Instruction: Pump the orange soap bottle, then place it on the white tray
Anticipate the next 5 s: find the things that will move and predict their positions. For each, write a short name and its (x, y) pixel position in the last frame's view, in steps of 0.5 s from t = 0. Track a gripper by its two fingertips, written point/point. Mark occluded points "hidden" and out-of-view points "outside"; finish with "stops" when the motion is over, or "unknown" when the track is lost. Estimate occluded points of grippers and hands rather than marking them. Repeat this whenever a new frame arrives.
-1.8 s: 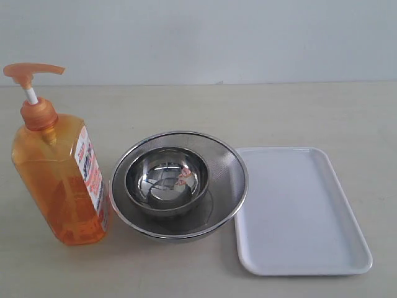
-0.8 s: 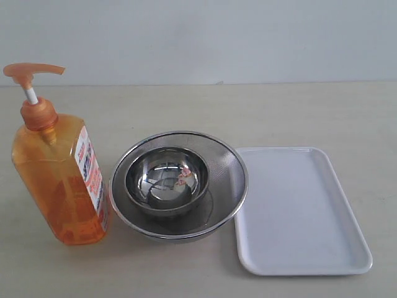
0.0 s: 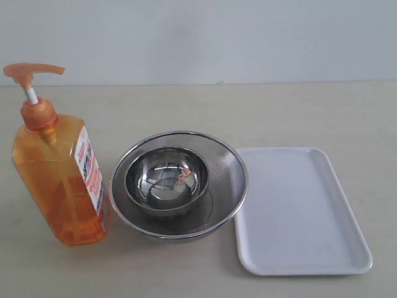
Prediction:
orange soap pump bottle: (60, 169) (60, 169) (60, 169) (60, 169) (55, 170) (48, 172) (42, 174) (51, 169) (62, 162) (61, 162) (64, 174)
robot's left gripper: outside outside outside/(38, 113) (22, 107)/(64, 109) (33, 105)/(55, 106) (34, 106)/(54, 116) (33, 108)/(45, 131) (49, 110)/(58, 134) (55, 99)/(65, 123) (54, 97)/(64, 120) (47, 82)/(70, 125)

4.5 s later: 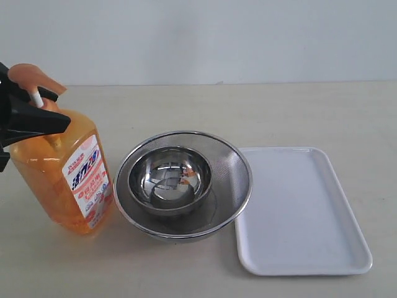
orange soap pump bottle: (61, 162) (64, 174) (64, 174) (64, 174) (64, 174) (64, 174) (64, 174) (64, 174) (64, 174) (65, 174) (68, 174)
robot's left gripper: (54, 97)/(64, 120) (47, 82)/(70, 125) outside outside/(2, 232) outside/(15, 216) outside/(8, 223) outside/(27, 186) outside/(44, 215) outside/(45, 234) (8, 169)/(61, 212) (29, 155)/(75, 197)

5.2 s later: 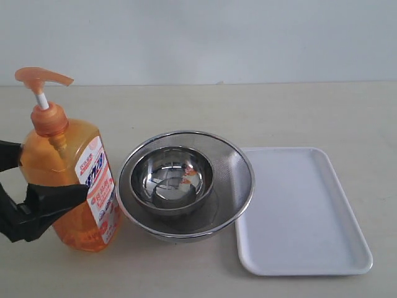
orange soap pump bottle: (68, 174) (77, 169) (82, 163) (80, 162) (66, 154) (52, 147) (41, 135) (51, 130) (71, 141) (79, 143) (98, 139)
steel mesh strainer: (185, 185) (191, 184) (195, 184) stops
small steel bowl: (172, 181) (177, 180) (181, 179) stops
robot's left gripper: (39, 152)/(83, 192) (69, 146)/(106, 178) (75, 137)/(110, 167) (78, 142)/(103, 162) (78, 141)/(103, 162) (48, 125)/(79, 148) (29, 117)/(69, 140) (38, 85)/(87, 102) (51, 114)/(100, 127) (61, 120)/(107, 135) (81, 116)/(125, 130)

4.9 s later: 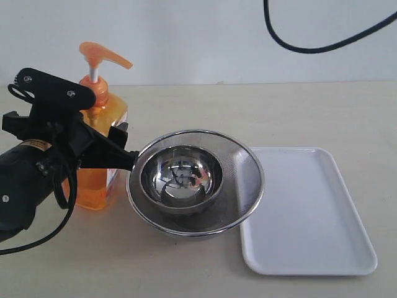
orange soap pump bottle: (96, 138) (108, 143) (108, 143) (108, 143) (108, 143) (109, 143) (110, 143) (110, 143) stops
robot's left gripper: (78, 112)/(123, 127) (92, 115)/(135, 131) (92, 115)/(135, 131) (92, 116)/(135, 131) (93, 115)/(136, 131) (94, 115)/(137, 131) (94, 115)/(137, 131) (94, 115)/(137, 131) (95, 114)/(138, 130) stops
robot's right gripper: outside (93, 8)/(93, 8) (92, 30)/(92, 30) (99, 46)/(99, 46) (109, 50)/(109, 50) (108, 54)/(108, 54) (108, 58)/(108, 58) (109, 59)/(109, 59) (113, 47)/(113, 47) outside (118, 49)/(118, 49)

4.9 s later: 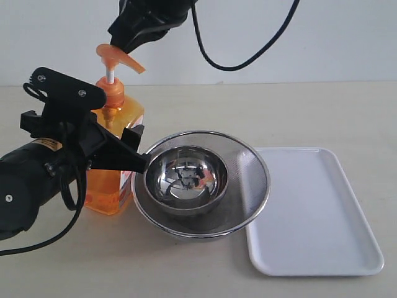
orange soap pump bottle: (112, 142) (112, 143) (112, 143) (112, 144) (111, 144) (111, 144) (111, 144) (111, 144) (111, 143) (107, 133) (98, 98)
robot's left gripper: (96, 113)/(139, 129) (97, 114)/(140, 130) (97, 114)/(140, 130) (97, 115)/(140, 131) (97, 115)/(140, 131) (96, 115)/(139, 131) (96, 115)/(139, 131) (97, 115)/(139, 131) (97, 114)/(140, 131) (96, 109)/(138, 127) (65, 79)/(114, 100)
robot's right gripper: (117, 47)/(117, 47) (113, 25)/(113, 25) (93, 43)/(93, 43) (101, 47)/(101, 47) (101, 52)/(101, 52) (101, 56)/(101, 56) (101, 58)/(101, 58) (105, 44)/(105, 44) outside outside outside

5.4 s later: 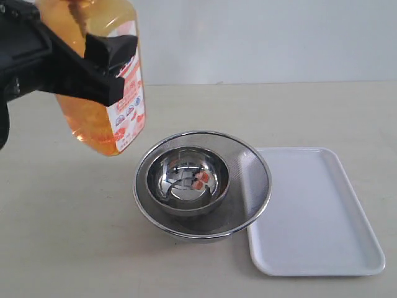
orange soap pump bottle: (92, 65) (208, 61) (260, 78) (309, 96) (344, 115) (328, 132) (328, 135) (329, 139) stops
robot's left gripper: (76, 8)/(130, 34) outside/(258, 15) (331, 15)/(382, 47) (344, 44)/outside (342, 78)/(394, 94) (323, 95)/(371, 112) (323, 101)/(371, 119) (323, 103)/(370, 121) (315, 86)/(386, 109) (329, 37)/outside (293, 50)/(332, 71)

